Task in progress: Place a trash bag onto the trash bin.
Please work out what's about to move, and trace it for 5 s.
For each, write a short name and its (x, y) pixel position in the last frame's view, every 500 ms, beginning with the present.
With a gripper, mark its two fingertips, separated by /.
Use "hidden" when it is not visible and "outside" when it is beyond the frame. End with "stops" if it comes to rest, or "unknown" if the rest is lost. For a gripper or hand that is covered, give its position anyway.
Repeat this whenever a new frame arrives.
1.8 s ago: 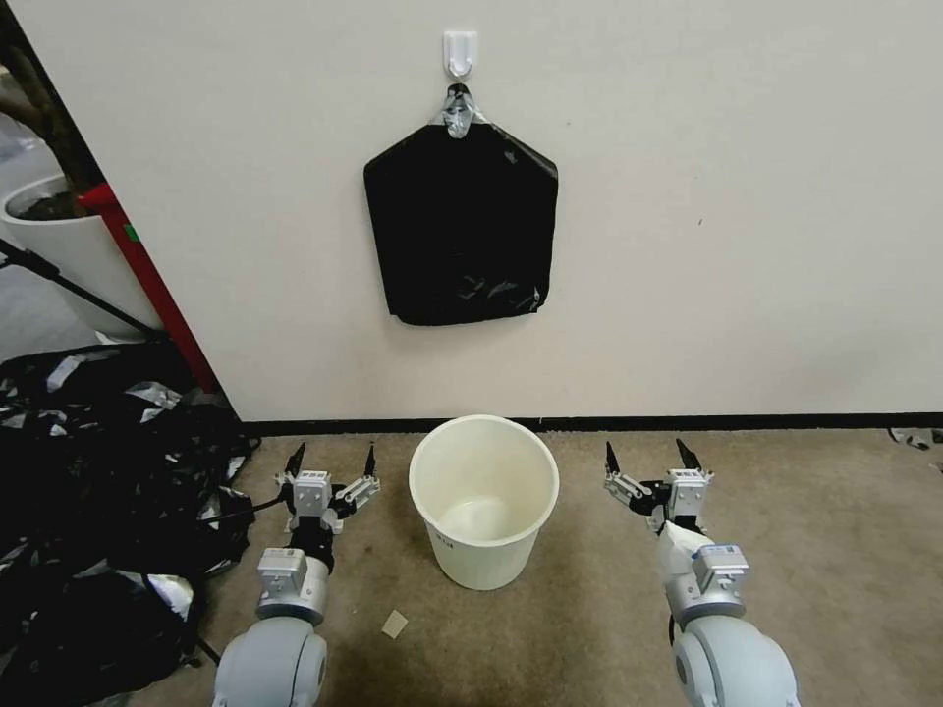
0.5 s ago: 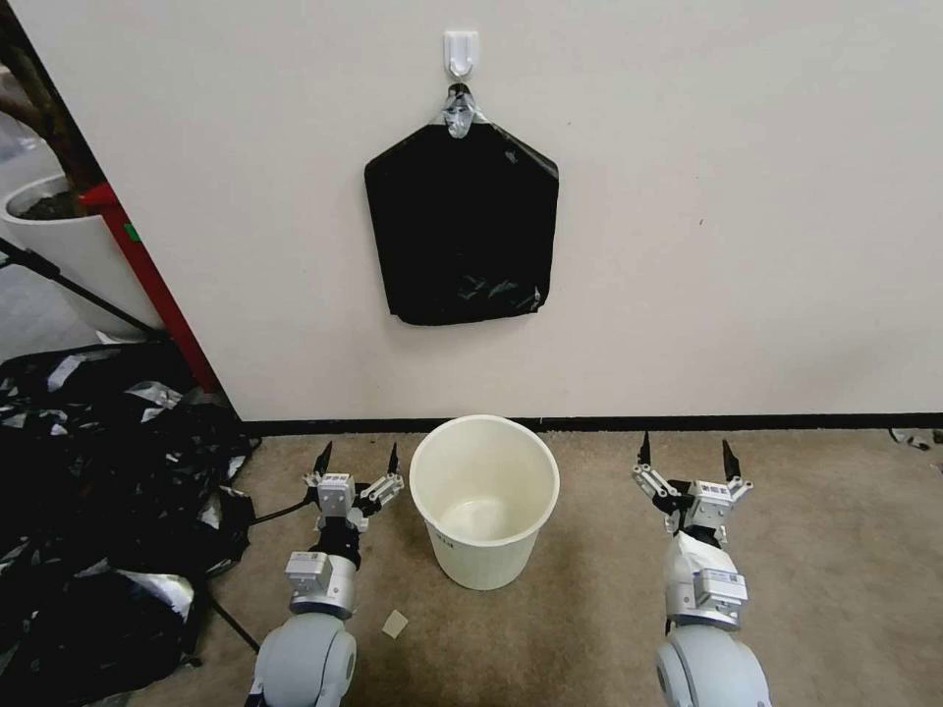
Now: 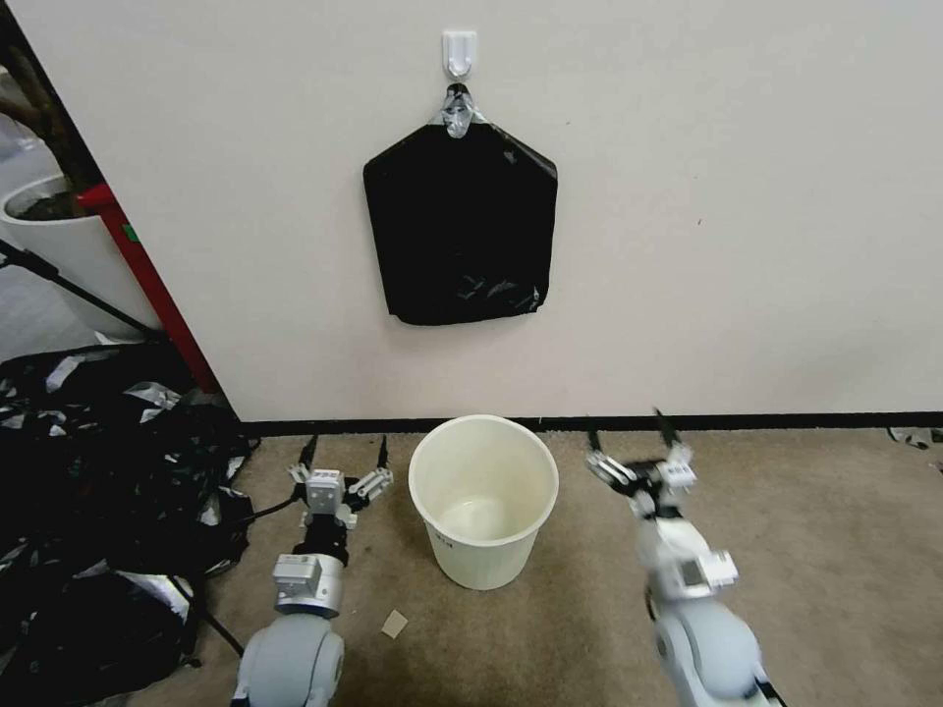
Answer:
robot's left gripper: (326, 441)/(391, 444) (285, 444)/(356, 447) (255, 447)/(329, 450) (257, 452)/(330, 455) (260, 459)/(333, 461) (260, 461)/(333, 463) (268, 464)/(340, 466) (273, 463)/(344, 465) (273, 459)/(341, 460) (321, 359)/(387, 372) (383, 196)/(455, 239)
robot's right gripper: (682, 427)/(611, 430) (537, 267)/(518, 242) (479, 148)/(456, 108) (457, 143)/(427, 110) (459, 118)/(433, 89) (456, 102)/(441, 86) (455, 97)/(455, 96) (487, 106)/(487, 106) (507, 236)/(507, 236) (506, 300)/(506, 300) (509, 254)/(509, 254)

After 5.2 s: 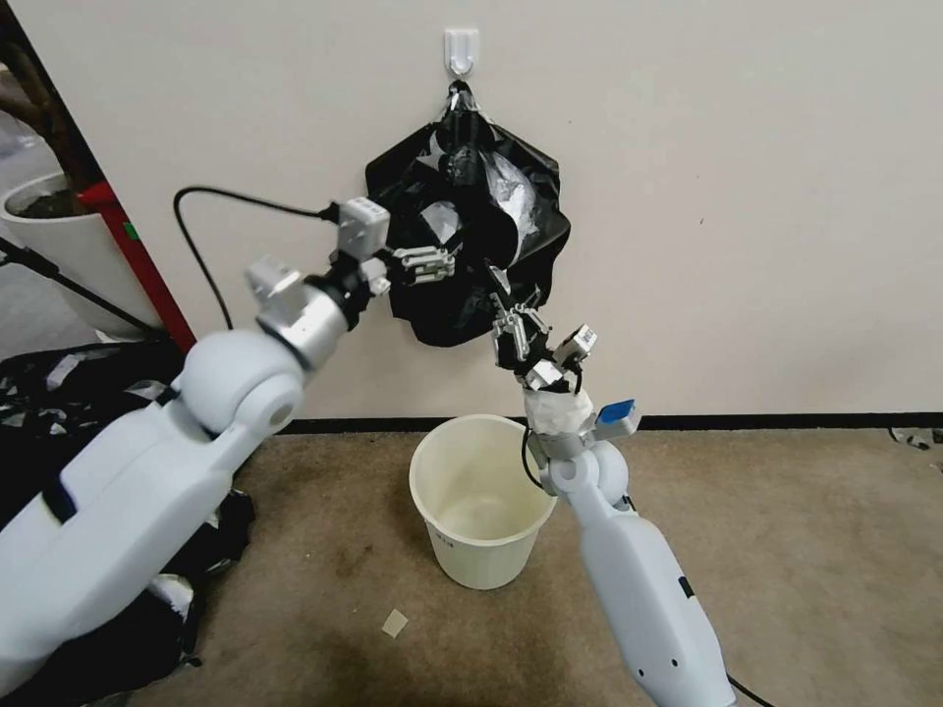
black trash bag: (474, 230) (471, 233) (477, 231) (463, 227) (464, 221) (468, 219) (471, 218) (474, 217) (477, 222) (477, 234) (483, 316)
robot's left gripper: (402, 189)/(471, 226) (423, 204)/(483, 240) (436, 228)/(463, 245) (447, 231)/(447, 231) (449, 237)/(450, 237) (455, 240)/(455, 240) (458, 243)/(459, 243) (459, 243)/(459, 243) (453, 243)/(453, 244) (428, 285)/(428, 285) (419, 291)/(419, 291)
robot's right gripper: (487, 267)/(487, 267) (472, 272)/(471, 272) (474, 272)/(474, 272) (489, 289)/(488, 290) (591, 219)/(558, 224) (593, 170)/(533, 183) (580, 150)/(521, 172) (564, 154)/(535, 166) (552, 185)/(552, 185) (558, 291)/(558, 291) (550, 320)/(550, 320)

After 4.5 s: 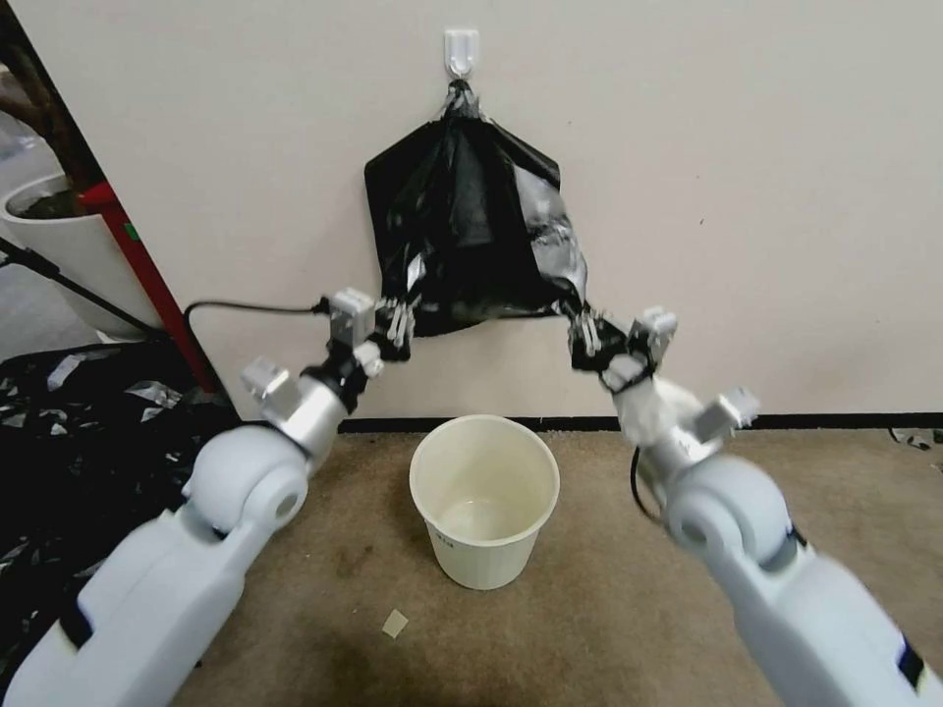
black trash bag: (477, 234) (483, 316) (488, 398) (494, 440) (489, 449) (492, 468) (491, 496) (491, 524) stops
robot's left gripper: (428, 285)/(428, 285) (419, 291)/(419, 291) (445, 351)/(446, 351) (461, 414)/(462, 414) (475, 464)/(476, 464) (431, 478)/(431, 478) (409, 515)/(409, 515) (416, 528)/(416, 528) (416, 529)/(423, 533) (367, 521)/(405, 545) (347, 420)/(408, 449)
robot's right gripper: (558, 291)/(558, 291) (550, 320)/(550, 320) (548, 357)/(547, 357) (553, 422)/(552, 422) (543, 455)/(543, 455) (558, 499)/(558, 499) (565, 528)/(564, 528) (564, 545)/(563, 545) (574, 531)/(568, 532) (607, 549)/(560, 557) (583, 427)/(521, 442)

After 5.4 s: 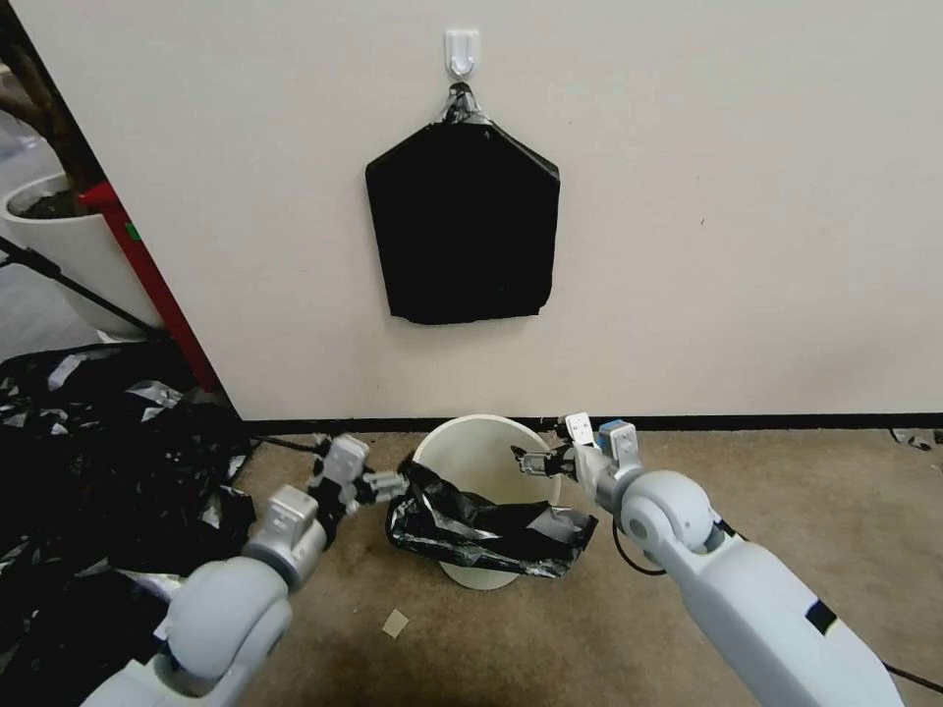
black trash bag: (485, 526) (485, 526) (467, 516) (478, 498) (486, 485) stops
white trash bin: (483, 499) (483, 499) (480, 490) (508, 486) (530, 482) (530, 482) (530, 482) (530, 482) (530, 482) (530, 482) (527, 494)
robot's left gripper: (352, 420)/(412, 450) (312, 364)/(378, 382) (315, 373)/(381, 389) (310, 383)/(374, 397) (308, 395)/(371, 409) (306, 392)/(368, 404) (306, 396)/(368, 406) (372, 423)/(427, 431) (430, 464)/(483, 472) (452, 465)/(504, 482) (461, 471)/(503, 487)
robot's right gripper: (559, 433)/(512, 448) (541, 442)/(519, 450) (542, 454)/(538, 454) (592, 495)/(589, 492) (615, 451)/(595, 440) (521, 463)/(470, 477) (488, 477)/(469, 486) (486, 461)/(486, 461) (479, 468)/(479, 468) (484, 465)/(484, 465) (493, 450)/(493, 450)

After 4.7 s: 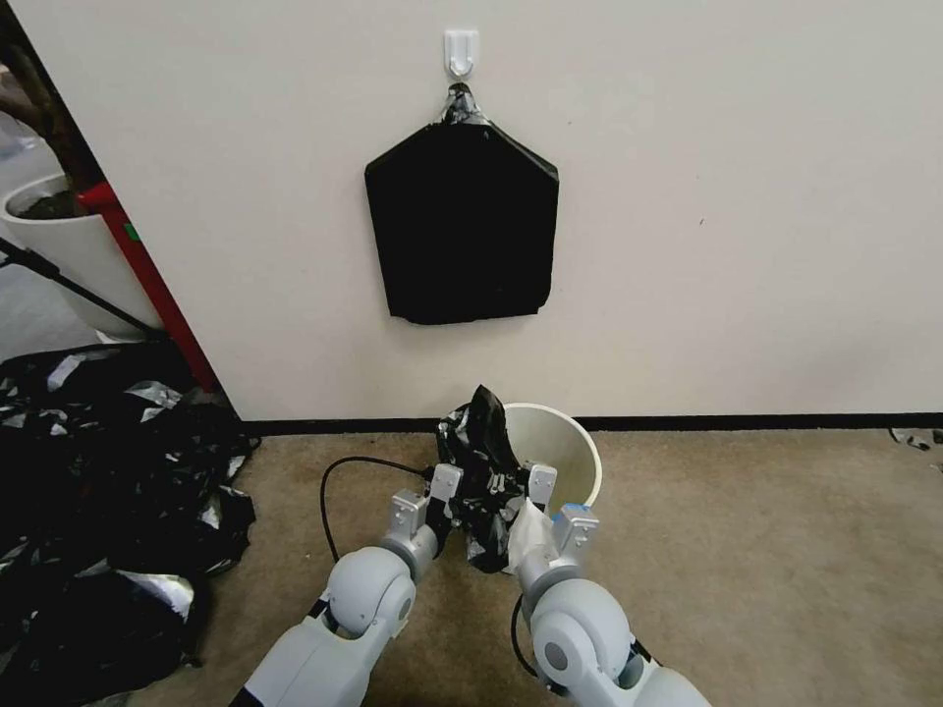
black trash bag: (483, 477) (489, 479) (495, 480) (486, 465) (474, 446) (461, 427) (465, 408) (474, 390) (481, 386) (481, 387) (465, 378)
white trash bin: (530, 482) (524, 502) (518, 523) (502, 499) (484, 463) (465, 427) (468, 402) (476, 380) (483, 375) (483, 378) (463, 376)
robot's left gripper: (454, 469)/(505, 487) (464, 475)/(498, 488) (458, 499)/(470, 504) (447, 478)/(448, 478) (421, 432)/(421, 432) (406, 390)/(407, 390) (411, 380)/(411, 380) (419, 390)/(419, 390) (427, 384)/(427, 384) (432, 392)/(432, 392) (408, 401)/(408, 400)
robot's right gripper: (490, 459)/(490, 459) (504, 444)/(504, 444) (537, 424)/(537, 424) (556, 424)/(556, 424) (570, 439)/(569, 439) (511, 495)/(510, 495) (479, 459)/(479, 459) (541, 414)/(541, 415) (499, 434)/(499, 435) (547, 409)/(547, 409) (537, 432)/(511, 453)

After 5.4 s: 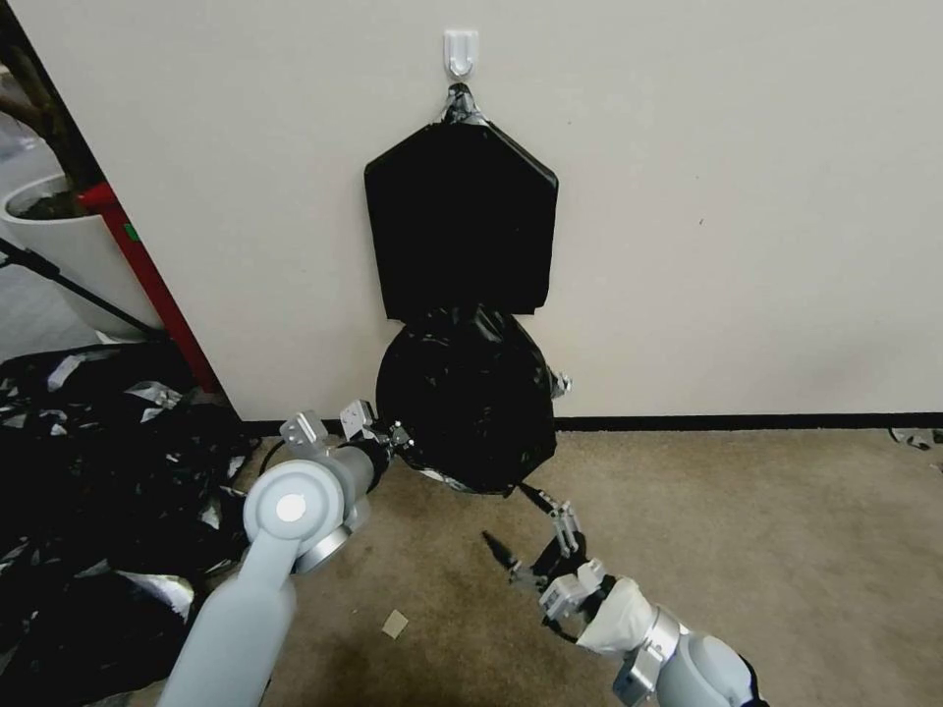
black trash bag: (469, 399) (455, 385) (444, 375) (446, 379) (446, 383) (454, 392) (463, 398) (473, 404) (483, 410) (504, 432) (526, 457)
white trash bin: (466, 399) (453, 385) (442, 375) (443, 378) (445, 383) (454, 388) (463, 395) (473, 402) (483, 410) (504, 433) (526, 458)
robot's left gripper: (419, 429)/(419, 429) (424, 442)/(424, 442) (412, 427)/(412, 427) (424, 439)/(424, 439) (430, 445)/(430, 444) (431, 444)/(431, 444) (437, 443)/(437, 443) (432, 431)/(432, 431) (448, 449)/(448, 449) (472, 480)/(472, 479) (475, 490)/(476, 490)
robot's right gripper: (518, 486)/(485, 536) (515, 461)/(483, 499) (524, 460)/(496, 483) (539, 431)/(494, 465) (506, 437)/(486, 454) (477, 472)/(477, 473) (520, 439)/(520, 439) (516, 490)/(505, 509) (498, 447)/(475, 472) (508, 431)/(508, 431) (539, 431)/(539, 431)

